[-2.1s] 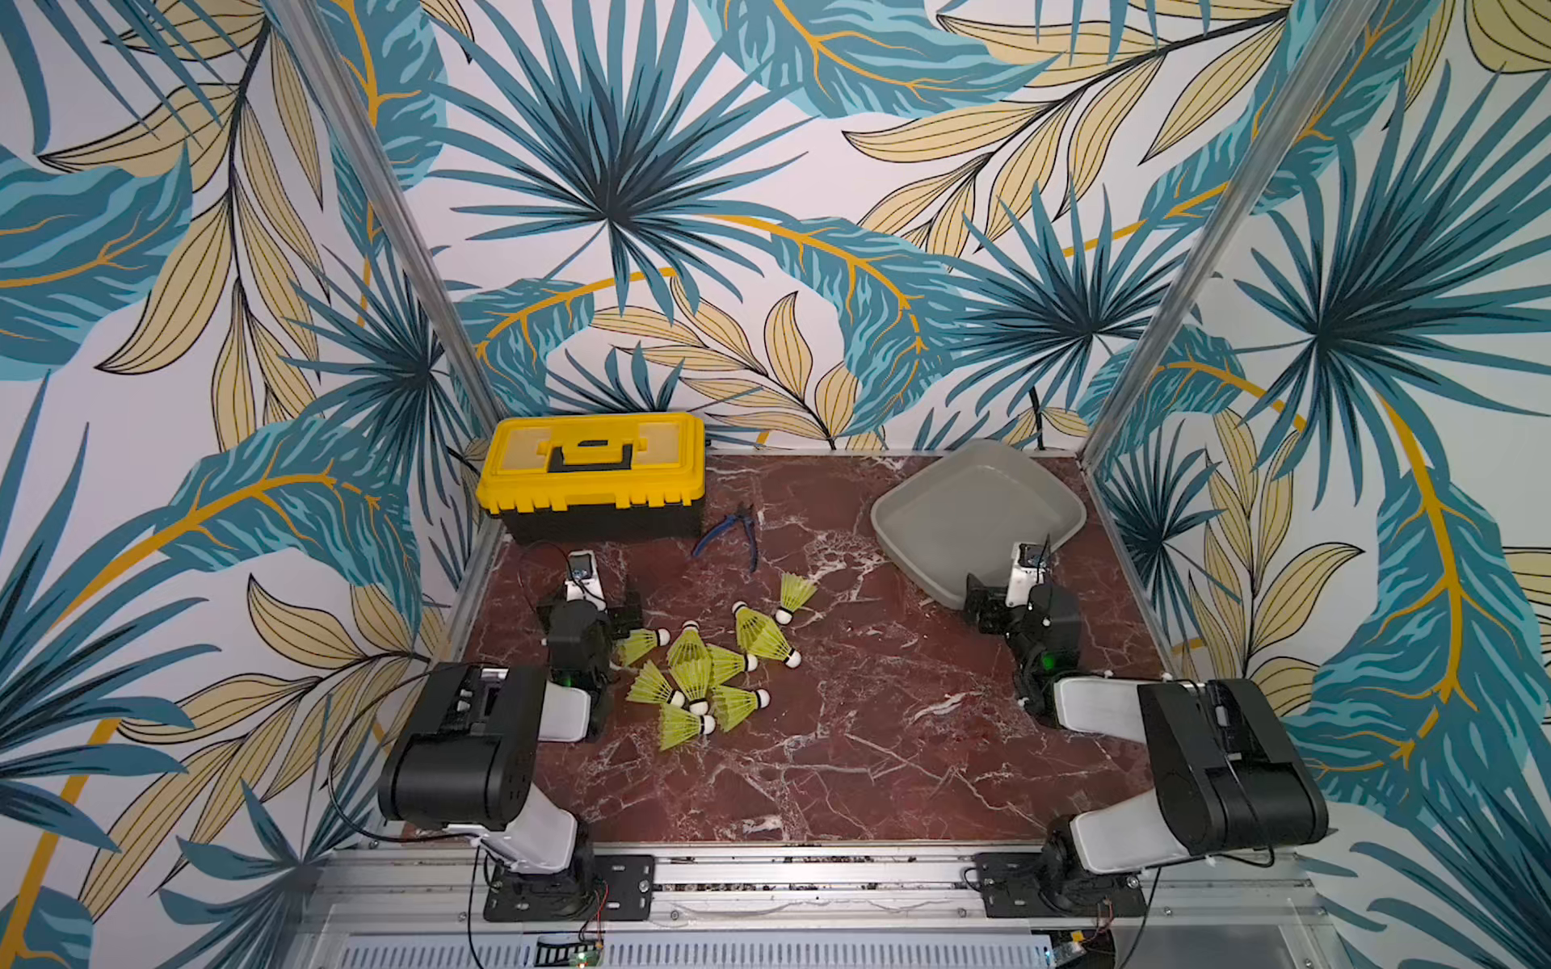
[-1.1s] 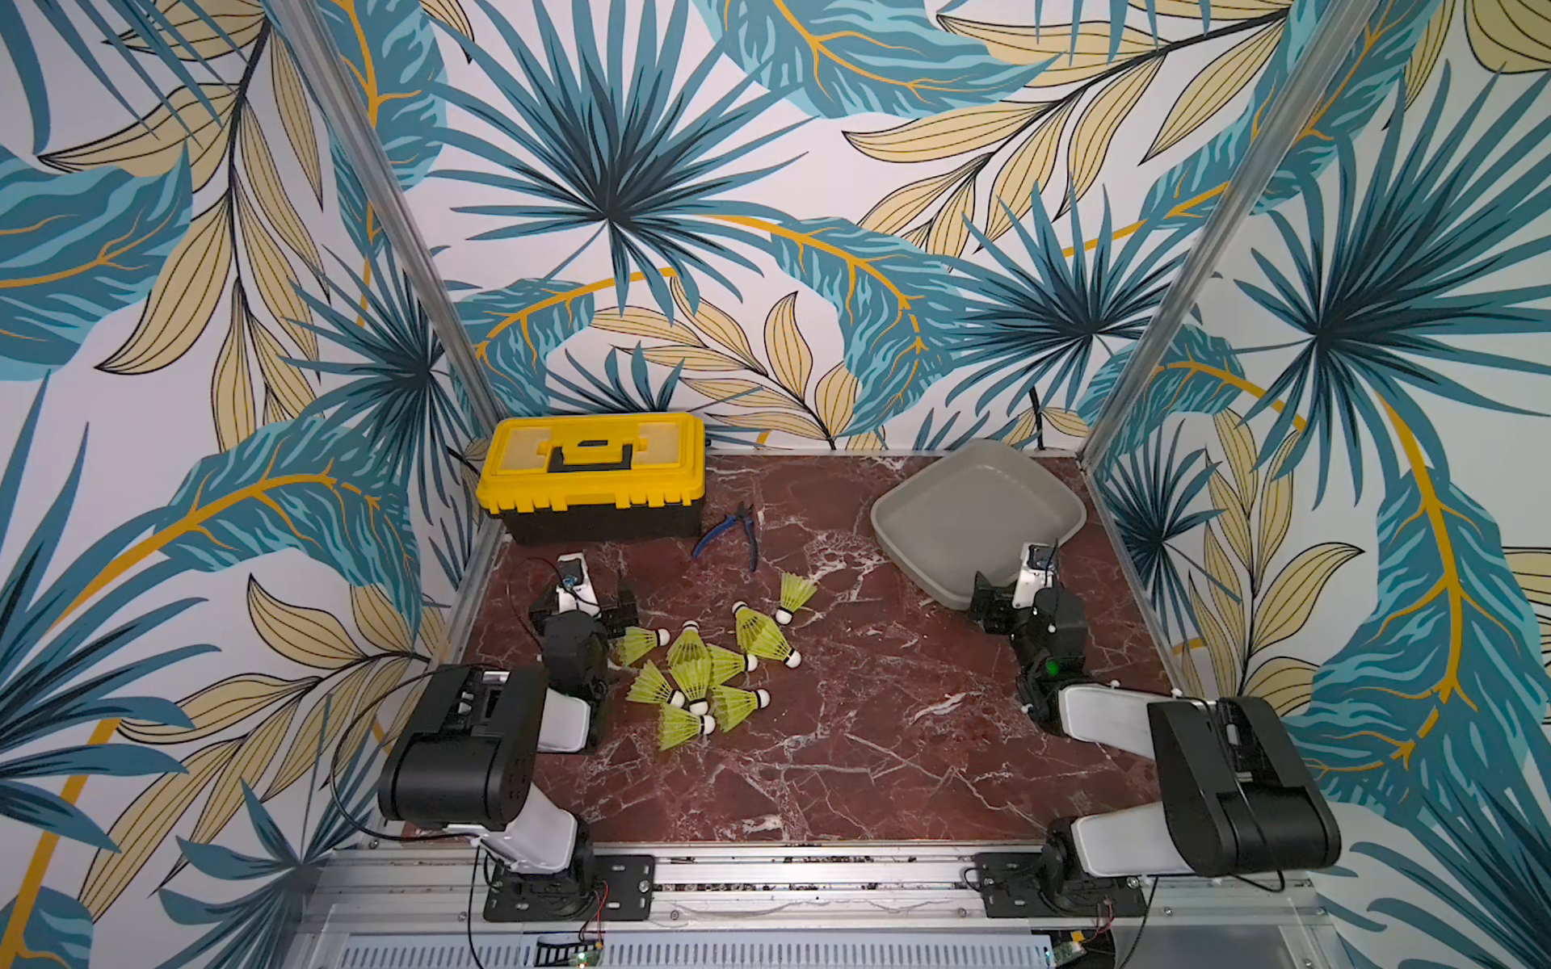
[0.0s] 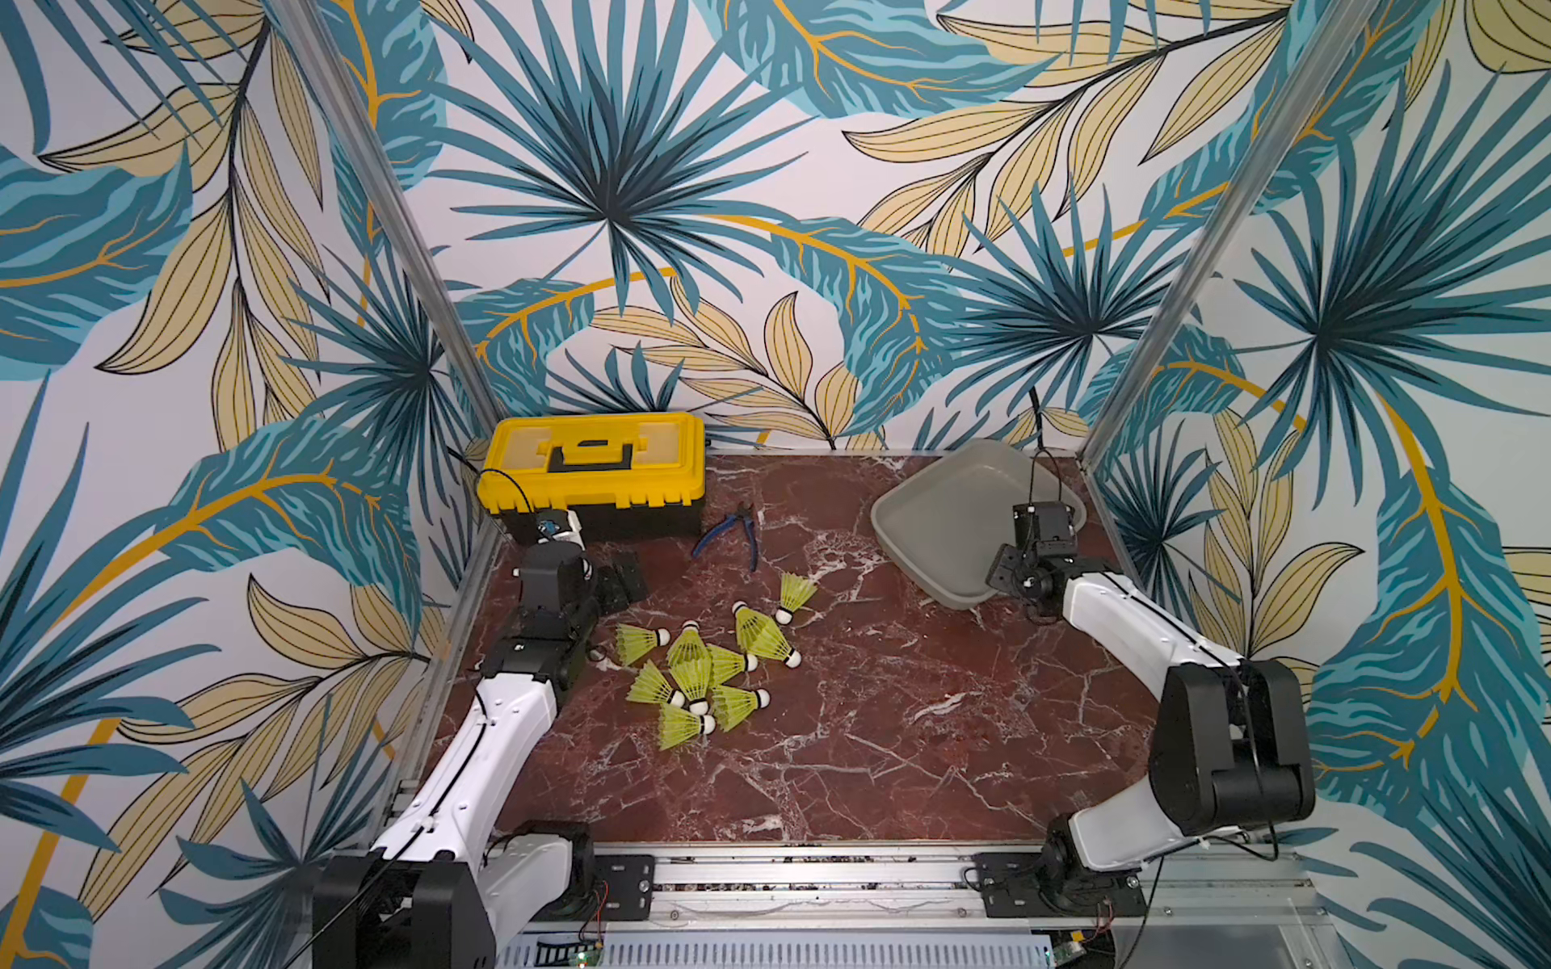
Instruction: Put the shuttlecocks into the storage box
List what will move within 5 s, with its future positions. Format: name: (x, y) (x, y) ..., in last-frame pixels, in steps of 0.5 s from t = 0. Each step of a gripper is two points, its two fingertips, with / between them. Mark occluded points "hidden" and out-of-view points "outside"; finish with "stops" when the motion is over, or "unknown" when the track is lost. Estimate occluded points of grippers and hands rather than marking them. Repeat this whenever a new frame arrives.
gray plastic storage box: (977, 521) (977, 521) (945, 535) (942, 574) (914, 608) (890, 626) (885, 630) stops
yellow shuttlecock: (773, 644) (773, 644) (773, 644) (773, 644) (773, 644) (773, 644) (772, 644) (771, 644) (771, 644) (770, 634) (774, 592)
yellow shuttlecock: (792, 596) (792, 596) (792, 596) (792, 596) (791, 596) (785, 596) (772, 596) (759, 596) stops
left gripper: (591, 557)/(637, 577) (606, 579)/(647, 594) (611, 579)/(650, 596) (614, 579)/(652, 596) (628, 581)/(663, 600) (659, 588)/(686, 608) (708, 597)/(723, 621) (756, 606)/(761, 635) (768, 615)/(767, 639) (766, 617)/(762, 626) (773, 582)/(771, 592)
right gripper: (1001, 552)/(991, 584) (989, 562)/(981, 584) (989, 567)/(981, 586) (997, 604)/(989, 623) (983, 633)/(977, 654) (966, 647)/(961, 669) (964, 648)/(959, 670) (962, 649)/(958, 671) (970, 643)/(965, 676) (968, 637)/(961, 674) (941, 621)/(935, 651)

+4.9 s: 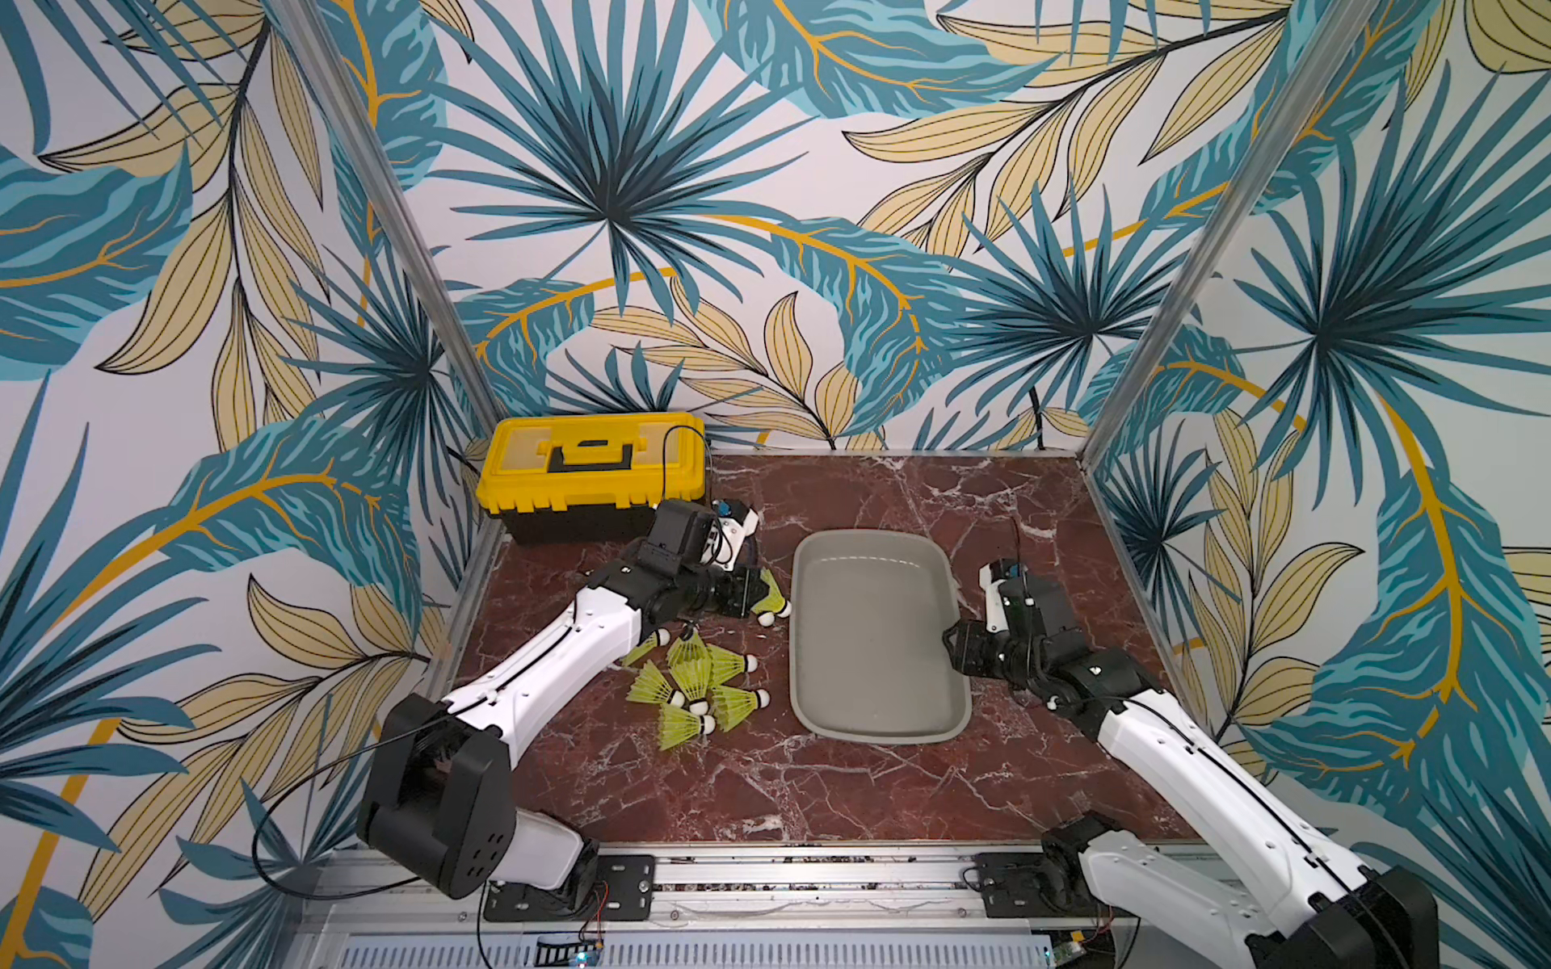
yellow shuttlecock: (768, 594) (797, 586) (814, 581) (814, 583) (817, 582) (818, 585) (822, 587) (850, 577) (877, 567) (899, 561) (897, 570)
left gripper: (768, 584)/(766, 594) (792, 575)/(790, 584) (807, 569)/(805, 579) (807, 569)/(805, 579) (810, 579)/(806, 591) (811, 591)/(806, 603) (816, 595)/(811, 605) (846, 580)/(842, 590) (877, 565)/(874, 574) (902, 554)/(899, 564) (904, 563)/(899, 572)
right gripper: (952, 625)/(948, 656) (895, 605)/(884, 628) (849, 591)/(834, 609) (837, 590)/(822, 608) (838, 594)/(826, 608) (838, 598)/(829, 610) (847, 602)/(837, 614) (889, 606)/(878, 621) (931, 610)/(920, 627) (966, 614)/(954, 633) (973, 617)/(961, 636)

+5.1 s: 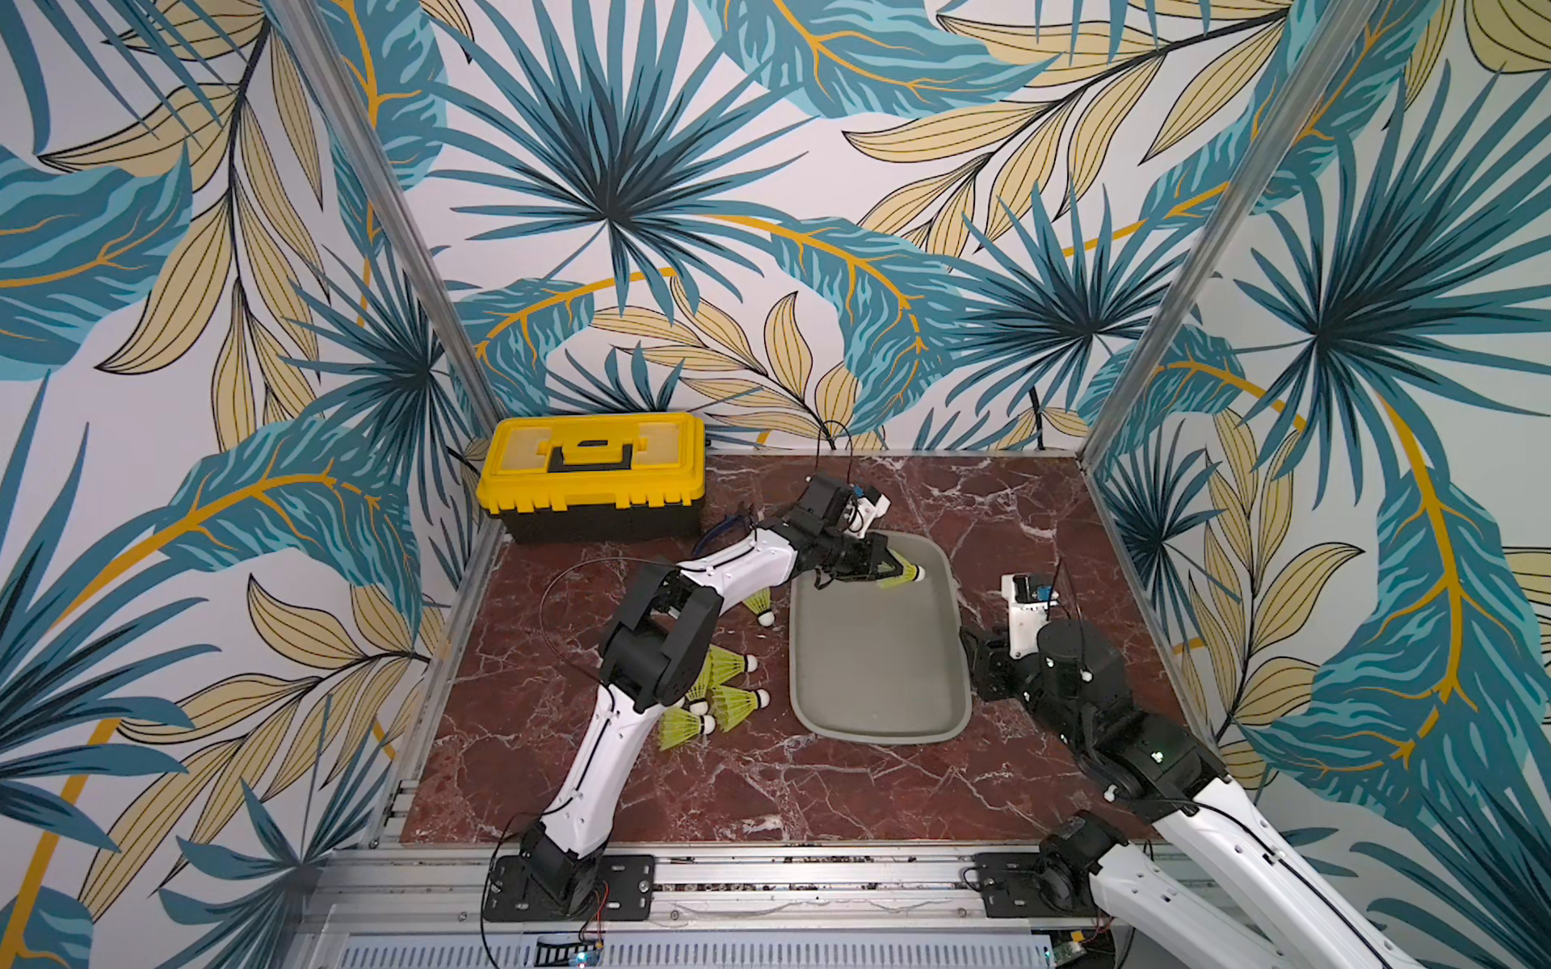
left gripper: (904, 564)/(899, 574) (904, 572)/(899, 581) (908, 568)/(903, 577) (911, 567)/(900, 578) (905, 561)/(889, 579) (886, 534)/(870, 560) (810, 540)/(795, 568) (765, 547)/(751, 578) (764, 567)/(743, 588) (764, 580)/(750, 591) (759, 580)/(750, 587)

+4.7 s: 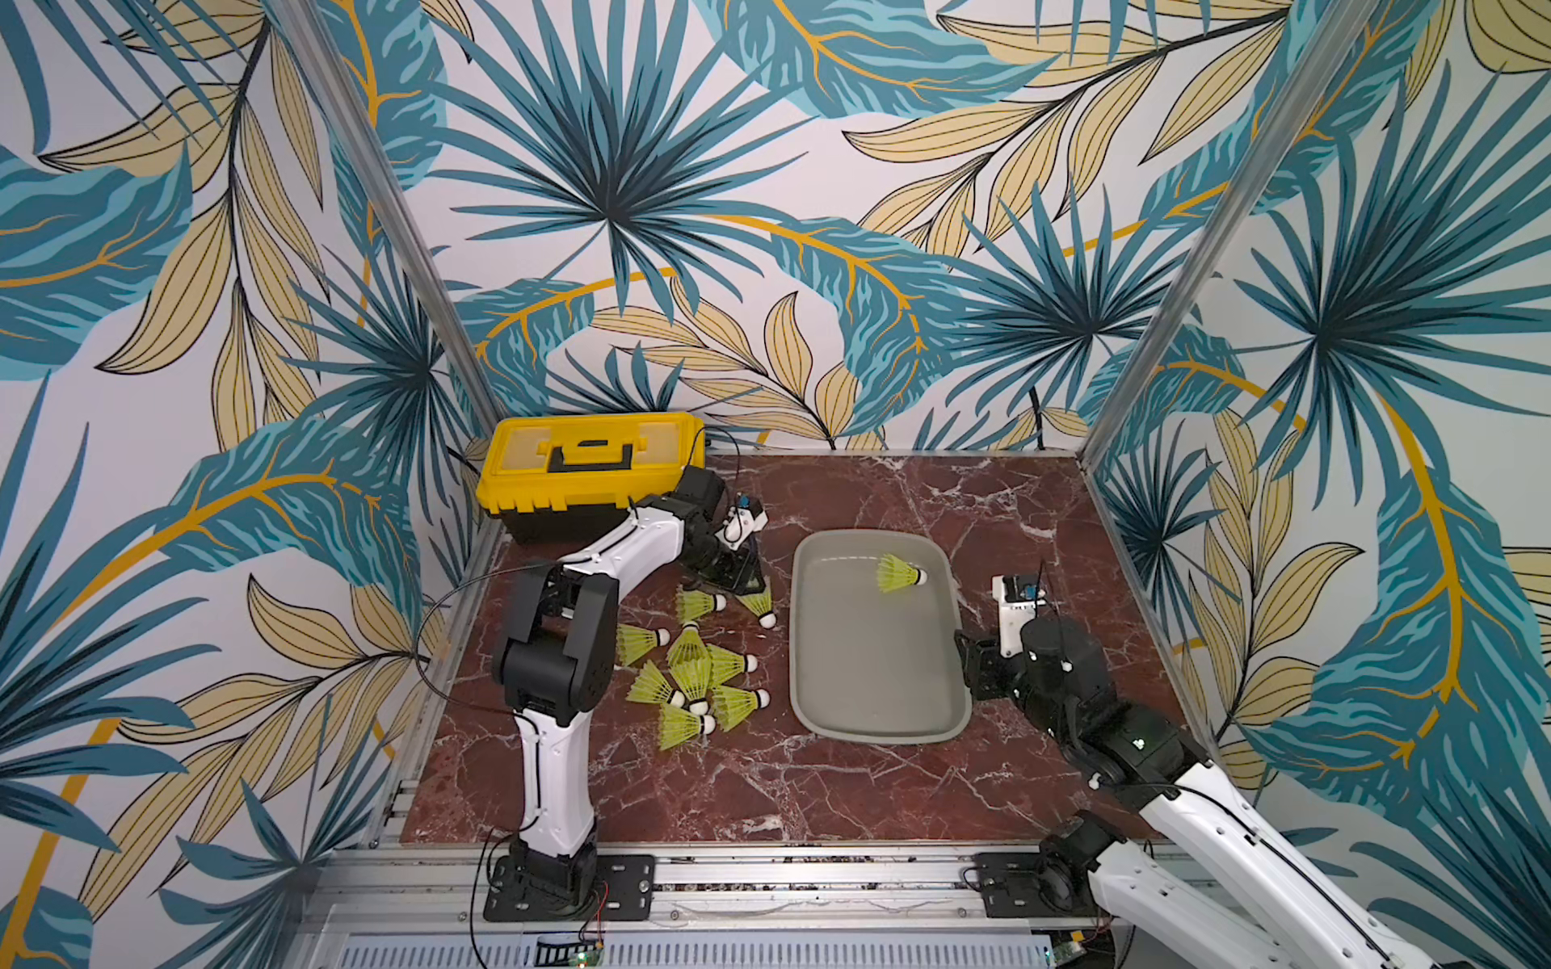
yellow shuttlecock: (756, 601) (751, 595) (755, 587) (793, 573) (806, 577) (814, 579) (816, 581) (817, 591) (815, 602) (820, 598) (831, 595)
left gripper: (763, 584)/(754, 591) (757, 577)/(748, 584) (759, 569)/(752, 577) (792, 558)/(788, 567) (805, 560)/(800, 570) (812, 562)/(807, 572) (818, 564)/(811, 576) (818, 584)/(810, 595) (815, 597)/(809, 606) (818, 589)/(814, 599) (830, 585)/(825, 594)
right gripper: (967, 620)/(955, 637) (952, 623)/(939, 640) (927, 623)/(911, 640) (871, 610)/(850, 628) (852, 598)/(832, 617) (835, 589)/(818, 609) (834, 593)/(821, 606) (834, 605)/(823, 617) (832, 615)/(822, 627) (840, 608)/(826, 623) (866, 604)/(848, 621)

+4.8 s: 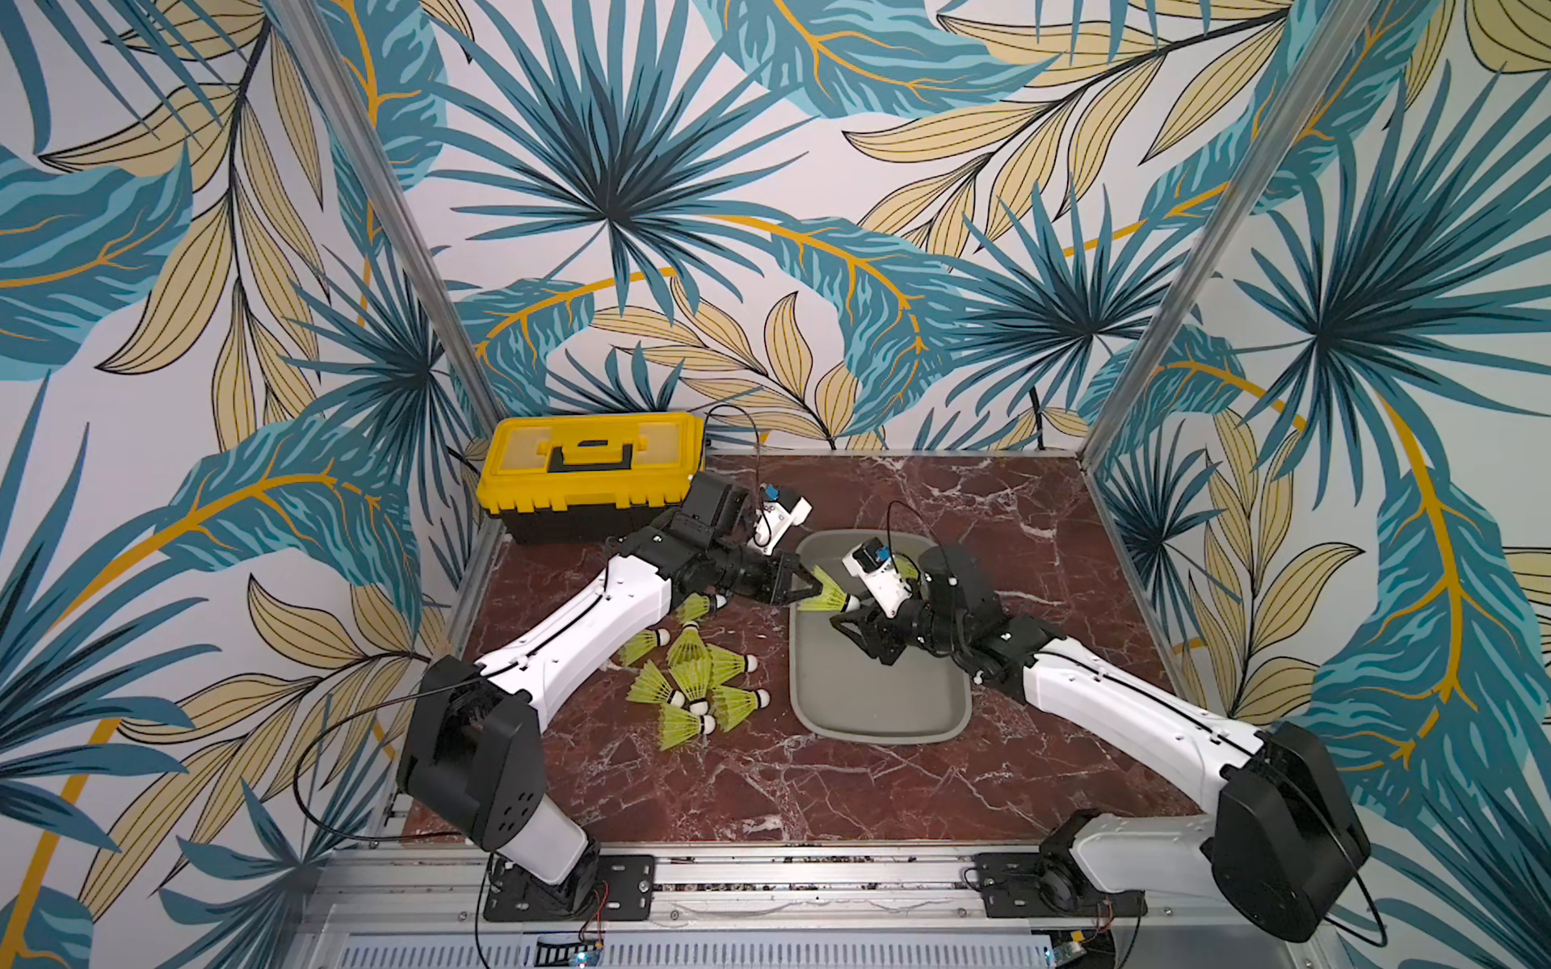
yellow shuttlecock: (824, 594) (843, 597) (861, 600) (886, 607) (895, 610) stops
left gripper: (822, 584)/(817, 594) (843, 586)/(838, 596) (863, 588)/(859, 598) (889, 595)/(885, 605) (900, 598)/(895, 608) (902, 598)/(897, 608) (903, 597)/(898, 607) (906, 595)/(900, 606) (911, 592)/(899, 607) (912, 583)/(890, 605) (889, 566)/(868, 593)
right gripper: (846, 603)/(829, 620) (896, 605)/(877, 622) (947, 608)/(926, 625) (961, 608)/(940, 626) (964, 610)/(945, 629) stops

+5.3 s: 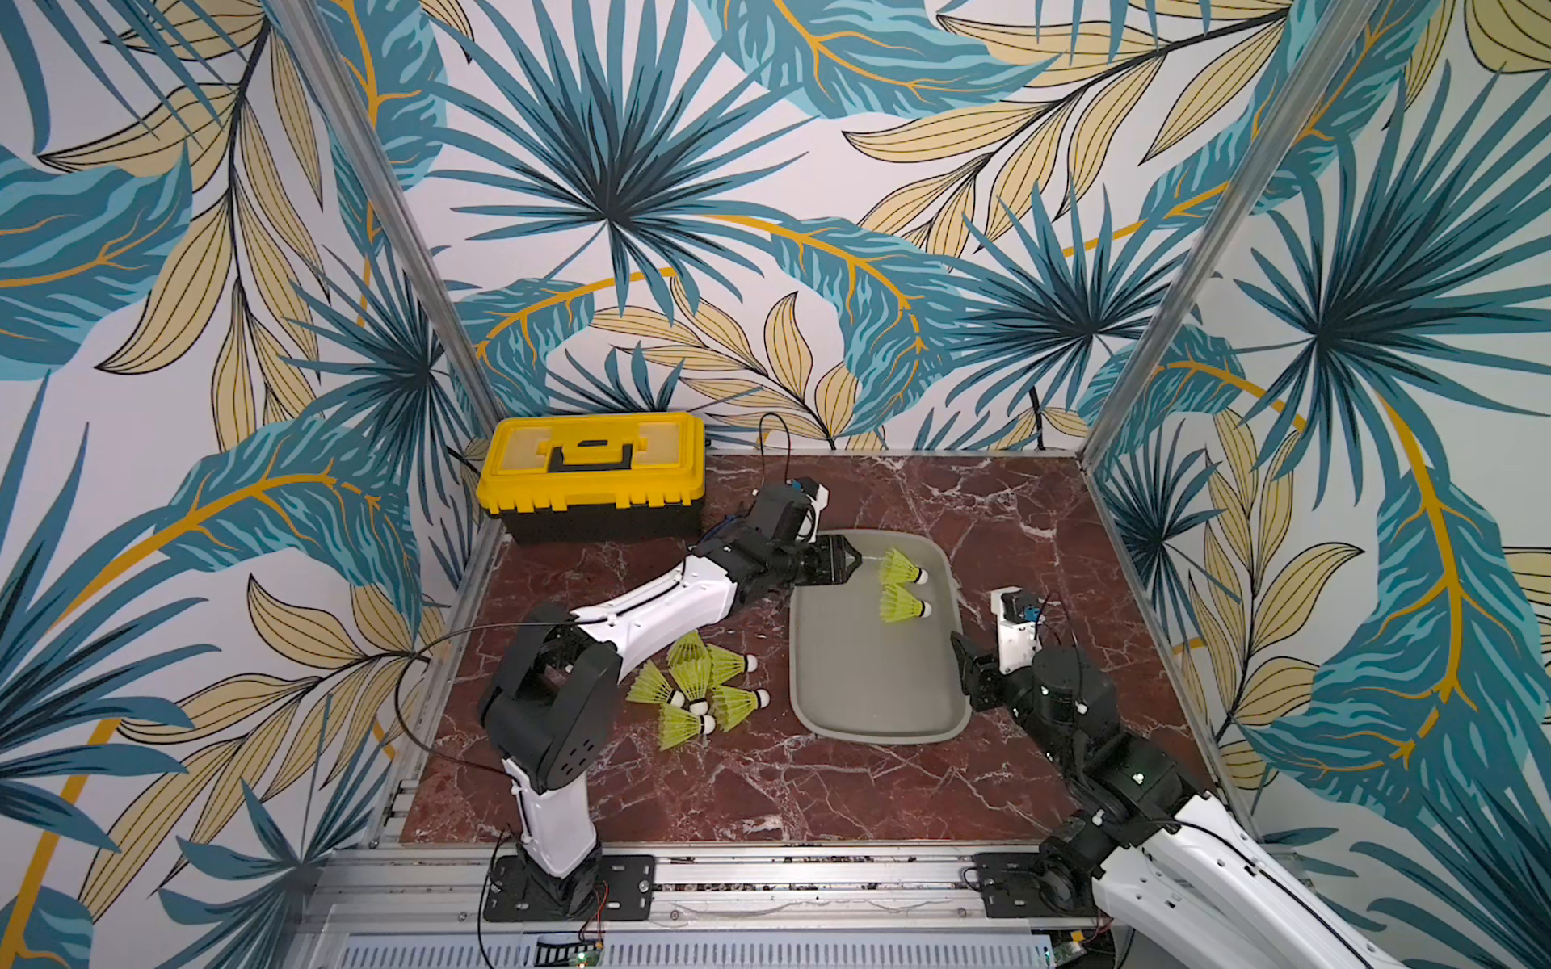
yellow shuttlecock: (739, 705) (739, 705) (739, 705) (739, 705) (739, 703) (742, 695) (780, 641) (814, 628) (822, 629) stops
left gripper: (860, 555)/(843, 581) (792, 572)/(780, 603) (760, 627)/(749, 660) (745, 664)/(734, 695) (744, 678)/(734, 700) (746, 681)/(739, 693) (778, 628)/(773, 638) (810, 616)/(805, 625) (822, 617)/(817, 627) stops
right gripper: (969, 615)/(950, 635) (965, 620)/(948, 640) (952, 617)/(934, 634) (948, 615)/(928, 632) (948, 615)/(928, 632) (945, 615)/(923, 632) (906, 622)/(882, 641) (871, 624)/(848, 646) (855, 621)/(836, 642) stops

